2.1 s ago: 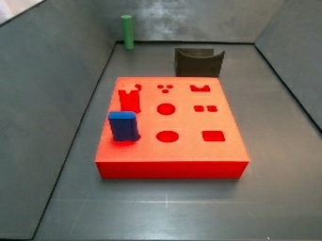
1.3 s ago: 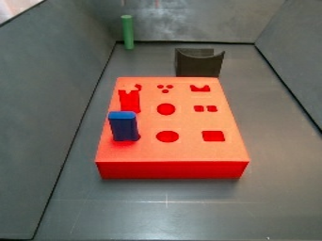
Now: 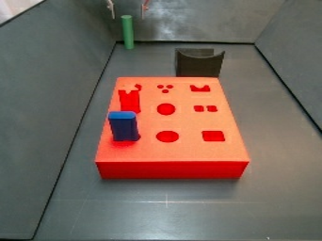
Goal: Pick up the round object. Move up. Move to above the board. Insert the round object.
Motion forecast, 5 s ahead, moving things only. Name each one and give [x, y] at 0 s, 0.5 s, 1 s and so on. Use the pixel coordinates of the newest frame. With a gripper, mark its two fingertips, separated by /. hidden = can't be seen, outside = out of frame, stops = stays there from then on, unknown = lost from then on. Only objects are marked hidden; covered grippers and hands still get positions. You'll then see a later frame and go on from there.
green cylinder: [128, 32] [128, 32] [128, 32] [127, 31] [126, 30] [125, 28] [124, 19] [122, 10] [117, 0] hidden hidden
gripper: [142, 19]/[117, 19] [141, 22]/[116, 22] [140, 26]/[116, 25] [133, 27]/[122, 26] [132, 26]/[121, 26] [131, 23]/[120, 23] [131, 13]/[119, 13] [128, 5]/[117, 4] outside outside outside

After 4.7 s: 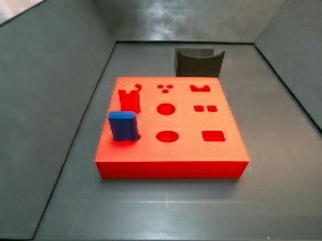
green cylinder: hidden hidden hidden hidden hidden hidden hidden [169, 11] [171, 49] [169, 77] [168, 86]
gripper: outside outside outside outside outside outside outside outside [178, 40]/[153, 40] [186, 76]/[164, 75] [177, 80]/[155, 78]

